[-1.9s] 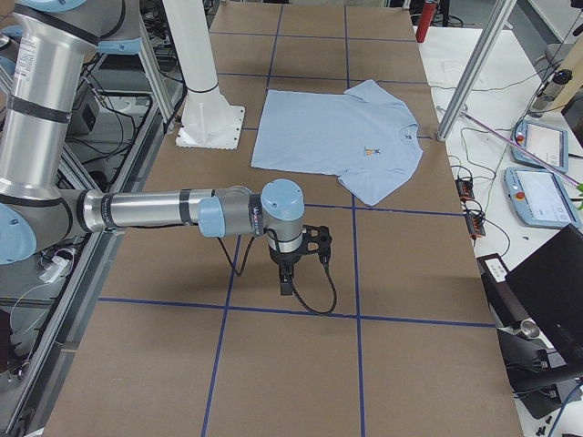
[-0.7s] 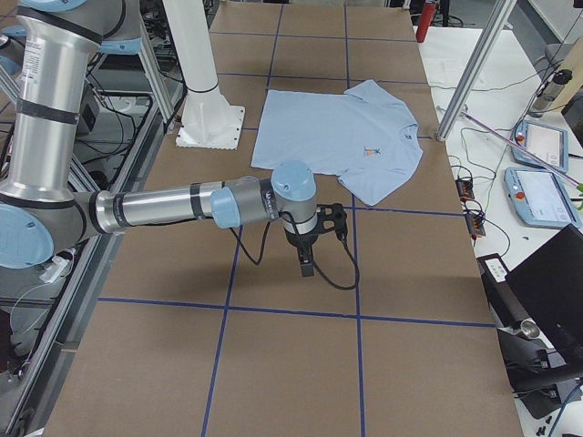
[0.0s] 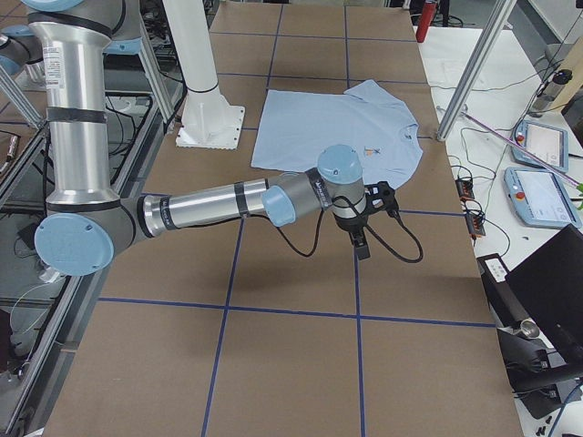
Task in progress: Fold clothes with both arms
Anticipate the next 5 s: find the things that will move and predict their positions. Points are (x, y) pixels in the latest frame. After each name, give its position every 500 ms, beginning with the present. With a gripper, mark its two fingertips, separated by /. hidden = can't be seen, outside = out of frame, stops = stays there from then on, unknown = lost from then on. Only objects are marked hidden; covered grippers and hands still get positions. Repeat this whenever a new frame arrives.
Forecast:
robot's right gripper: (350, 228)/(360, 256) (378, 195)/(387, 220) (384, 169)/(390, 191) (384, 165)/(386, 187) (372, 181)/(374, 199) (369, 195)/(370, 208) (369, 198)/(371, 208) (371, 198)/(373, 207) (372, 200)/(373, 207) (373, 200)/(373, 200) (380, 170)/(380, 170)

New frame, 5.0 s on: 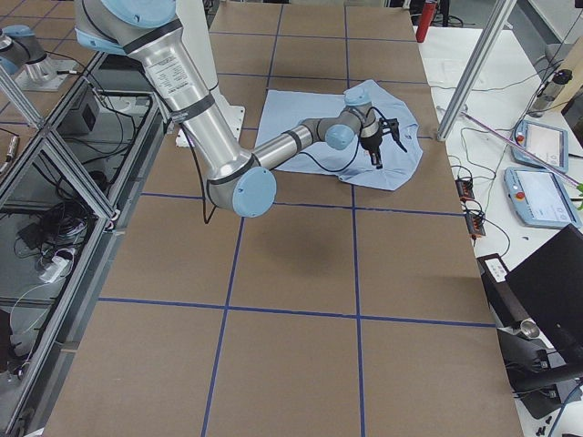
robot's left gripper: outside outside outside outside outside (372, 22)/(365, 30) (373, 51)/(371, 58) (373, 72)/(373, 78) (370, 79)/(370, 84) stops
robot's right gripper: (380, 173)/(380, 173) (377, 148)/(377, 149) (371, 144)/(371, 144) (375, 129)/(375, 140) (394, 125)/(396, 141) (410, 149)/(417, 169) (412, 173)/(420, 197) (410, 178)/(418, 203) stops

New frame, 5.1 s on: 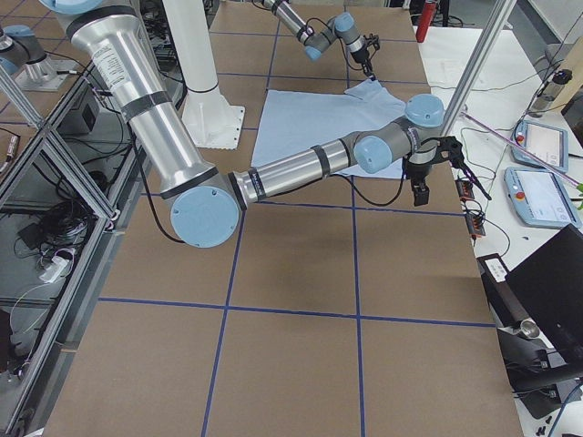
robot's left gripper: (374, 80)/(374, 80) (369, 91)/(369, 91) (371, 104)/(371, 104) (373, 105)/(373, 107) (367, 94)/(367, 104) (353, 82)/(351, 92) (322, 76)/(320, 83) (292, 79)/(290, 86) (273, 85)/(272, 93) (268, 89)/(268, 94) (269, 90)/(268, 95)
robot's right gripper: (410, 179)/(418, 204) (409, 179)/(417, 203) (408, 178)/(416, 203) (407, 178)/(415, 202) (401, 171)/(408, 195) (367, 155)/(368, 178) (316, 140)/(310, 161) (281, 138)/(272, 157) (275, 139)/(265, 157) stops

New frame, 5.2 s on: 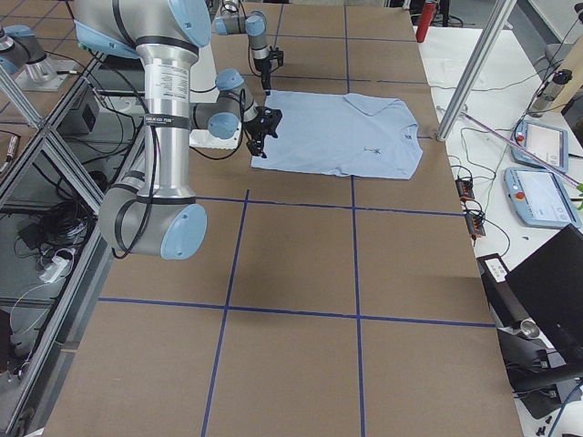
robot's left gripper: (269, 90)/(269, 96) (271, 91)/(270, 95) (271, 93)/(271, 93) (274, 93)/(274, 94) (275, 93)/(275, 93) (275, 93)/(275, 93) (275, 93)/(275, 93) (275, 93)/(275, 93) (275, 93)/(275, 94) (274, 92)/(274, 92) (263, 63)/(263, 63)
robot's right gripper: (276, 139)/(266, 157) (276, 139)/(266, 157) (275, 139)/(265, 157) (266, 145)/(256, 161) (261, 150)/(251, 163) (260, 155)/(250, 167) (259, 158)/(250, 169) (258, 161)/(251, 169) (256, 164)/(256, 165) (259, 159)/(258, 159) (246, 137)/(245, 137)

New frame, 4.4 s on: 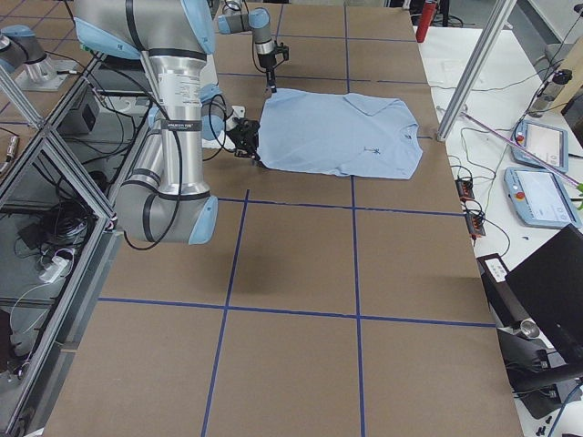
light blue t-shirt: (338, 135) (333, 133) (329, 131) (324, 129) (333, 132) (342, 136) stops
robot's left gripper: (275, 93)/(275, 93) (266, 71)/(266, 71) (261, 46)/(261, 46) (294, 47)/(294, 47) (333, 51)/(333, 51) (359, 68)/(359, 69) (371, 84)/(371, 84) (372, 93)/(372, 93) (368, 94)/(368, 97) (363, 82)/(360, 92) (335, 78)/(332, 87)
robot's right gripper: (259, 161)/(259, 161) (249, 142)/(248, 142) (247, 127)/(247, 128) (274, 119)/(274, 119) (316, 127)/(316, 128) (348, 145)/(347, 145) (366, 160)/(366, 160) (369, 170)/(369, 170) (371, 164)/(368, 168) (374, 150)/(368, 165) (372, 147)/(366, 163)

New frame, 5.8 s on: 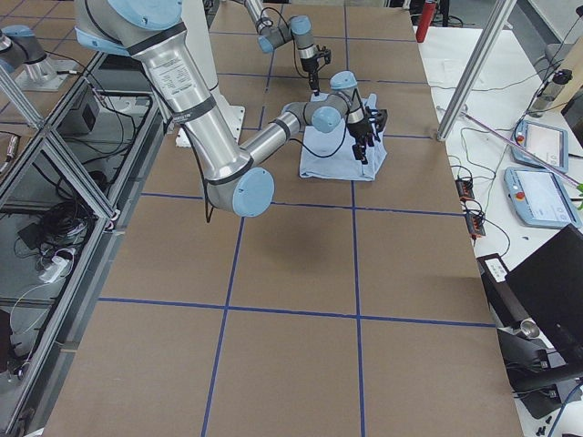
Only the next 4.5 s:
light blue t-shirt: (342, 138) (342, 138) (342, 138) (341, 138) (346, 132) (360, 120) (371, 110) stops
robot's left gripper: (318, 92)/(317, 96) (316, 94)/(315, 98) (316, 95)/(316, 97) (319, 93)/(319, 93) (348, 80)/(348, 80) (390, 74)/(390, 74) (397, 67)/(396, 71) (394, 60)/(390, 72) stops
robot's right gripper: (372, 147)/(366, 164) (371, 148)/(366, 164) (371, 148)/(366, 164) (372, 148)/(366, 164) (372, 148)/(366, 164) (372, 146)/(367, 163) (373, 140)/(367, 157) (372, 130)/(366, 144) (365, 129)/(360, 139) (360, 134)/(356, 142)

